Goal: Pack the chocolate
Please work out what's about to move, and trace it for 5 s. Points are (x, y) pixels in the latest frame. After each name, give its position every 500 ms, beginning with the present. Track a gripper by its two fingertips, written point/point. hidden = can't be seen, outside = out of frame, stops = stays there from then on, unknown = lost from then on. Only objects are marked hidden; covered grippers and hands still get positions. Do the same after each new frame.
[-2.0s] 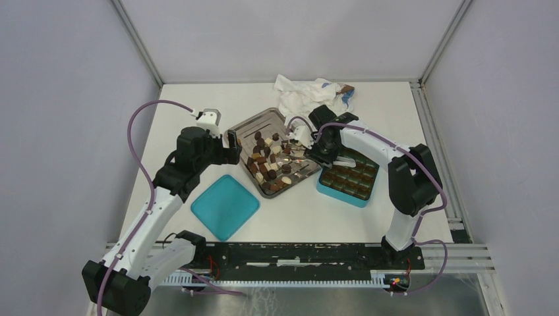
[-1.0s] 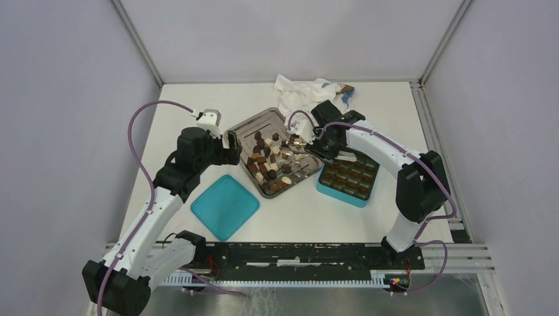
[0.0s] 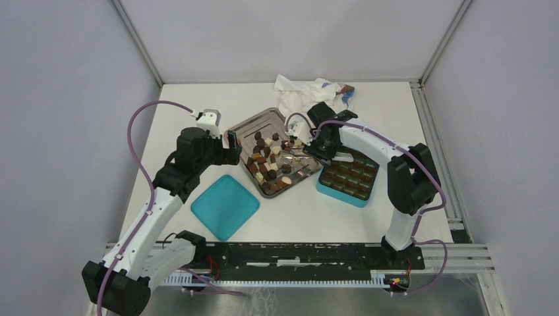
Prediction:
metal tongs: (317, 155) (318, 155) (339, 158) (360, 160) (373, 163) (373, 166) (373, 168) (373, 168) (373, 168) (372, 166) (362, 157)
brown chocolate piece: (286, 153) (286, 154) (306, 148) (326, 142) (338, 140) (341, 144) (341, 146) (341, 146) (339, 148) stops
robot's left gripper: (215, 145)/(240, 148) (215, 145)/(240, 148) (215, 145)/(240, 148) (216, 146)/(240, 149) (217, 146)/(241, 149) (217, 146)/(242, 149) (217, 146)/(242, 149) (217, 146)/(241, 149) (217, 146)/(241, 149) (221, 147)/(245, 151) (254, 155)/(269, 158)
robot's right gripper: (324, 164)/(327, 155) (323, 163)/(326, 155) (344, 158)/(348, 151) (372, 171)/(378, 166) (372, 176)/(378, 170) (371, 180)/(377, 175) (371, 181)/(377, 175) (370, 181)/(376, 176) (370, 182)/(376, 175) (369, 180)/(375, 174) (361, 170)/(366, 163)

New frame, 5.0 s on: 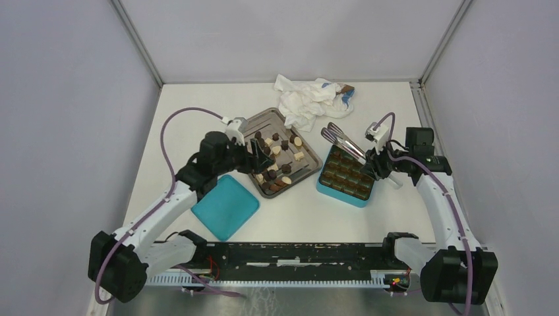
metal tongs: (362, 156) (359, 149) (361, 148) (362, 147) (363, 148) (339, 148) (335, 151) (332, 155) (330, 156) stops
teal chocolate box: (348, 175) (348, 175) (348, 175) (362, 175) stops
robot's left gripper: (260, 159)/(274, 162) (297, 174)/(301, 175) (315, 175)/(318, 176) (333, 186)/(336, 187) (300, 168)/(315, 174) (229, 134)/(256, 139) (217, 144)/(245, 149) stops
robot's right gripper: (360, 169)/(365, 162) (357, 162)/(363, 156) (359, 160)/(365, 154) (361, 160)/(367, 153) (361, 161)/(367, 155) (343, 160)/(347, 152) (339, 160)/(341, 151) (341, 160)/(343, 151) (339, 160)/(341, 150) (337, 161)/(338, 153) (335, 162)/(337, 156)

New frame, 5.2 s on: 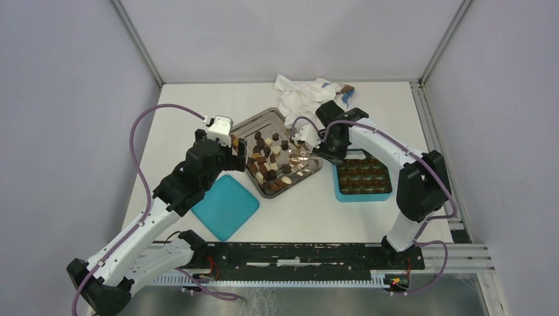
metal tongs: (327, 155) (349, 160) (374, 163) (389, 167) (387, 171) (387, 171) (385, 169) (379, 165) (372, 165) (360, 167) (347, 170)
white chocolate square: (293, 155) (314, 153) (340, 148) (354, 149) (353, 154) stops
robot's right gripper: (334, 163)/(336, 157) (354, 164)/(357, 158) (385, 174)/(390, 169) (388, 182)/(393, 178) (387, 183)/(392, 179) (387, 184)/(393, 178) (383, 182)/(389, 176) (378, 178)/(383, 171) (373, 178)/(377, 171) (361, 178)/(364, 171) (348, 180)/(351, 172)

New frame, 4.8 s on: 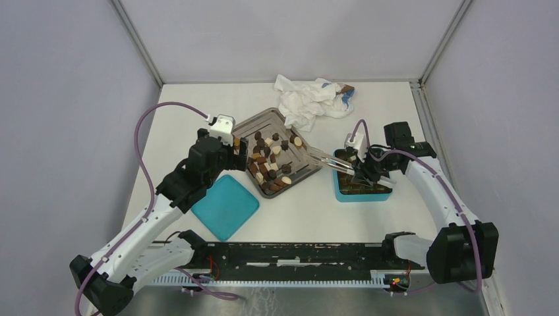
metal tongs: (351, 169) (342, 171) (336, 174) (327, 175) (319, 172) (321, 166) (321, 169) (320, 169) (320, 168) (325, 164) (356, 151)
dark round chocolate: (286, 168) (286, 168) (286, 168) (286, 168) (286, 168) (286, 168) (286, 168) (286, 168) (285, 168) (289, 161) (321, 132)
robot's right gripper: (352, 180)/(354, 172) (345, 181)/(347, 173) (340, 184)/(342, 175) (333, 183)/(334, 174) (328, 175)/(329, 167) (329, 172)/(330, 164) (329, 175)/(331, 166) (328, 176)/(330, 167) (328, 176)/(329, 168) (328, 173)/(330, 165) (356, 162)/(360, 155)

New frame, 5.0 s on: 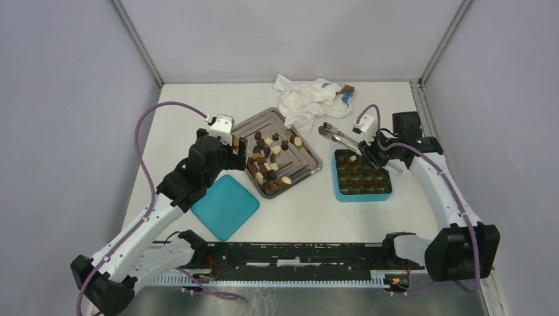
metal tongs: (359, 150) (401, 161) (401, 170) (401, 170) (400, 168) (392, 153) (385, 139) stops
dark round chocolate: (323, 129) (368, 138) (366, 149) (365, 153) (364, 155) stops
robot's left gripper: (219, 144)/(245, 150) (220, 145)/(246, 151) (220, 145)/(246, 151) (220, 145)/(246, 151) (220, 145)/(246, 151) (237, 147)/(260, 155) (309, 182)/(326, 185) (323, 177)/(337, 177) (327, 173)/(339, 173) (329, 176)/(339, 176) (333, 175)/(334, 175)
robot's right gripper: (361, 161)/(365, 155) (401, 174)/(407, 169) (401, 183)/(406, 178) (400, 183)/(405, 178) (400, 183)/(407, 176) (394, 172)/(399, 167) (377, 147)/(383, 142) stops

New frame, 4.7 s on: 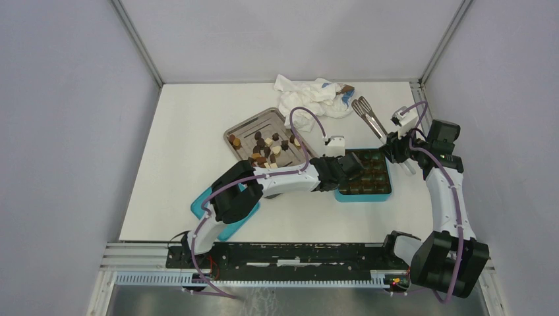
metal tongs: (383, 135) (382, 136) (382, 137) (381, 138) (381, 138) (381, 138) (381, 138) (380, 139) (365, 140) (343, 140) (327, 140)
teal chocolate box: (362, 175) (355, 178) (343, 183) (344, 186) (347, 188) (349, 188) stops
brown chocolate piece: hidden hidden hidden (328, 163) (331, 164) (335, 166) (341, 168) stops
white chocolate square: hidden hidden (337, 166) (339, 168) (343, 170) (347, 171) (352, 173) stops
dark round chocolate: (364, 157) (360, 161) (347, 168) (349, 171) (353, 173) (357, 174) (362, 175) stops
robot's left gripper: (332, 176)/(338, 176) (331, 175)/(332, 175) (313, 178)/(314, 178) (315, 179)/(315, 179) (318, 179)/(319, 179) (322, 178)/(323, 179) (328, 180)/(329, 181) (321, 177)/(338, 180) (290, 151)/(313, 157) (233, 146)/(260, 153) (223, 147)/(250, 154)
robot's right gripper: (380, 148)/(386, 143) (379, 149)/(386, 144) (379, 149)/(385, 145) (379, 149)/(385, 145) (378, 151)/(385, 146) (378, 151)/(384, 146) (378, 151)/(384, 146) (378, 151)/(384, 146) (365, 155)/(371, 149) (337, 153)/(340, 146) (333, 151)/(337, 143)

